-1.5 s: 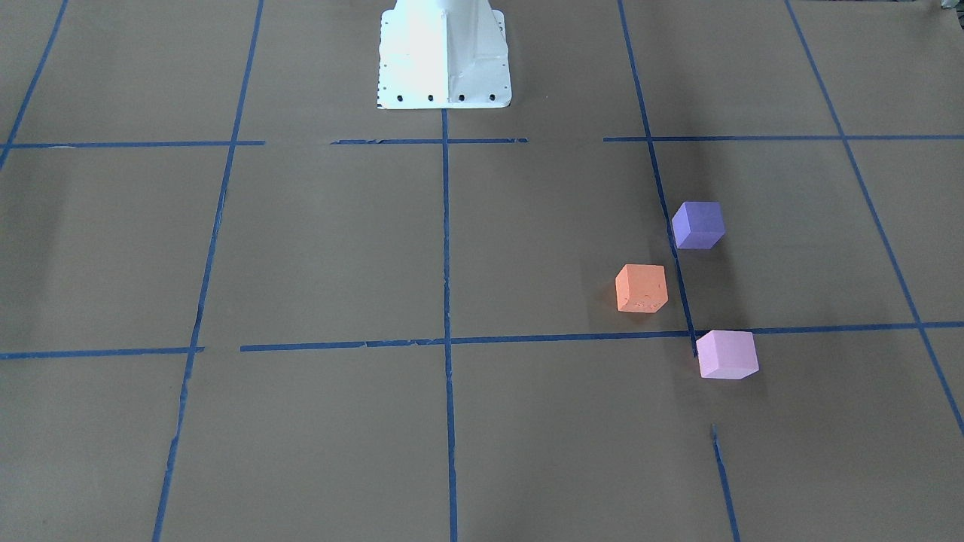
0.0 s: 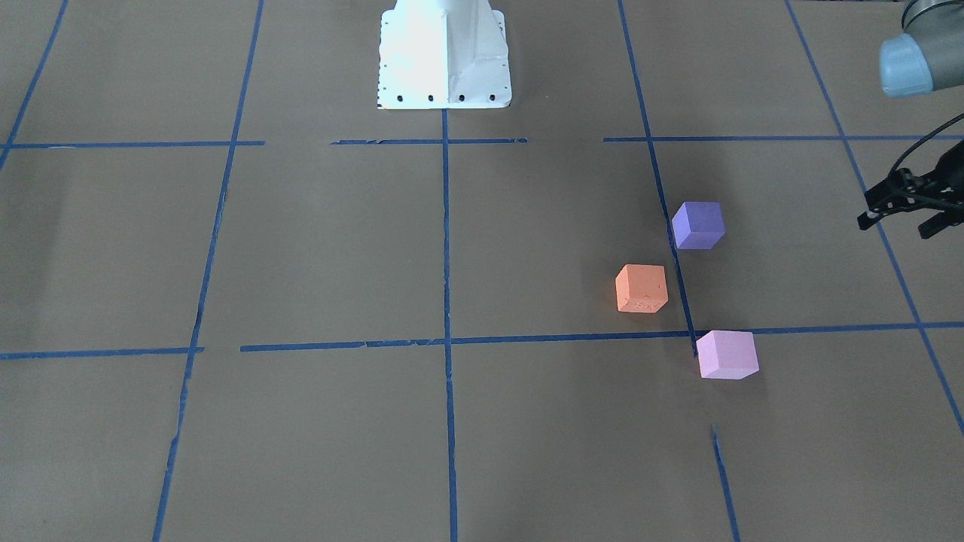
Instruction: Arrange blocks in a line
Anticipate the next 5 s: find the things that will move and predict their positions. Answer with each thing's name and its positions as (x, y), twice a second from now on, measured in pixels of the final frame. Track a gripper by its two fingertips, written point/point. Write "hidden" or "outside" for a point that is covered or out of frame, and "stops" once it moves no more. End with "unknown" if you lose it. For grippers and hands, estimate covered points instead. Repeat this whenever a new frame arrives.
orange block: (642, 288) (642, 288) (642, 288) (642, 288) (642, 288) (642, 288) (642, 288) (642, 288) (642, 288) (649, 290) (661, 291)
robot's left gripper: (921, 234)/(865, 225) (808, 261)/(751, 248) (724, 270)/(669, 258) (690, 273)/(636, 264) (683, 279)/(630, 275) (673, 285)/(621, 282) (669, 286)/(618, 284) (663, 289)/(612, 286) (657, 291)/(611, 288) (648, 292)/(616, 290) (673, 294)/(640, 292)

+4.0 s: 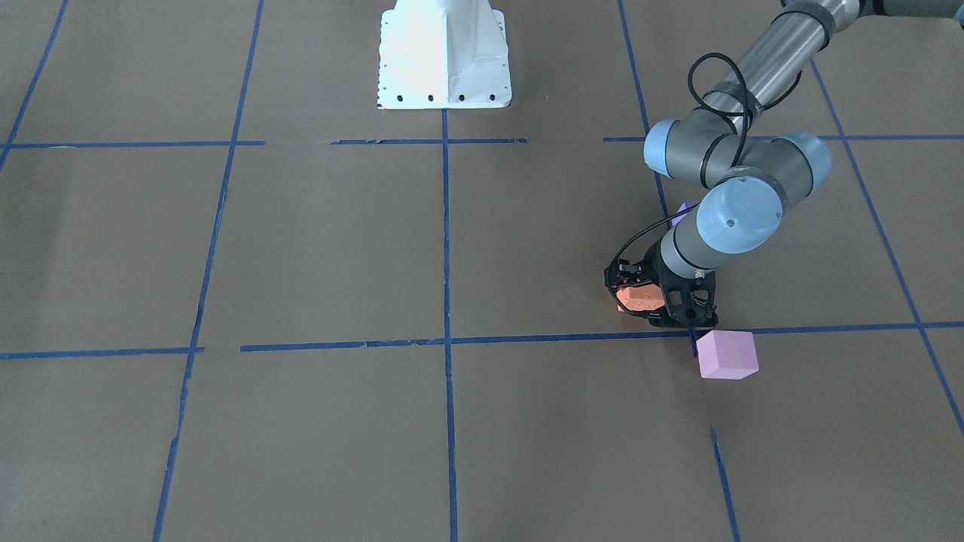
orange block: (642, 288) (649, 290) (658, 292) (691, 287) (723, 283) (752, 279) (739, 279) (725, 280) (717, 280) stops
robot's left gripper: (657, 291)/(611, 288) (648, 292)/(616, 290) (668, 294)/(635, 292) (727, 280)/(692, 279) (764, 275)/(729, 274) (763, 278)/(729, 278) (737, 279)/(704, 277) (729, 282)/(697, 280) stops

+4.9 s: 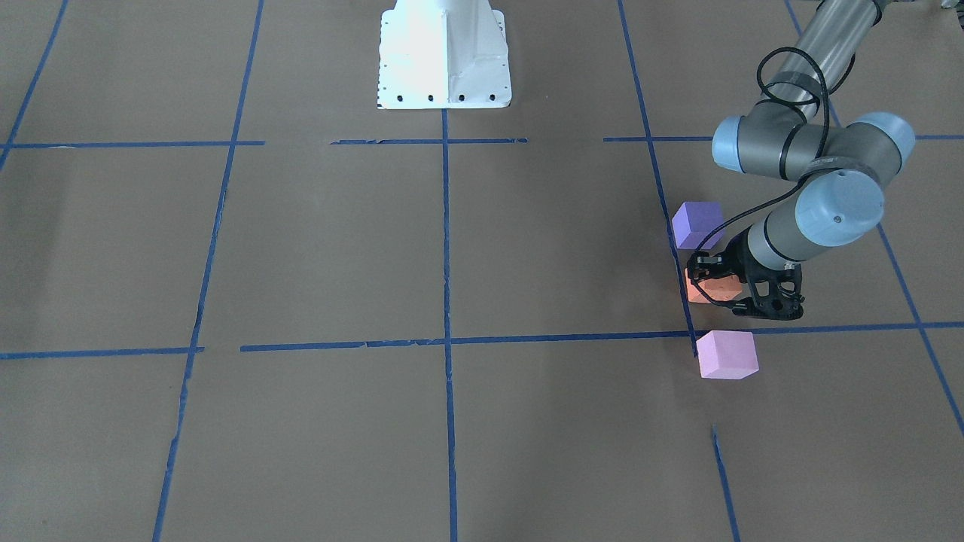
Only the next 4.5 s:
robot's left gripper: (722, 284)/(690, 281) (725, 285)/(687, 282) (732, 285)/(683, 281) (735, 285)/(685, 281) (749, 282)/(697, 278) (813, 274)/(756, 274) (954, 253)/(891, 249) outside outside outside

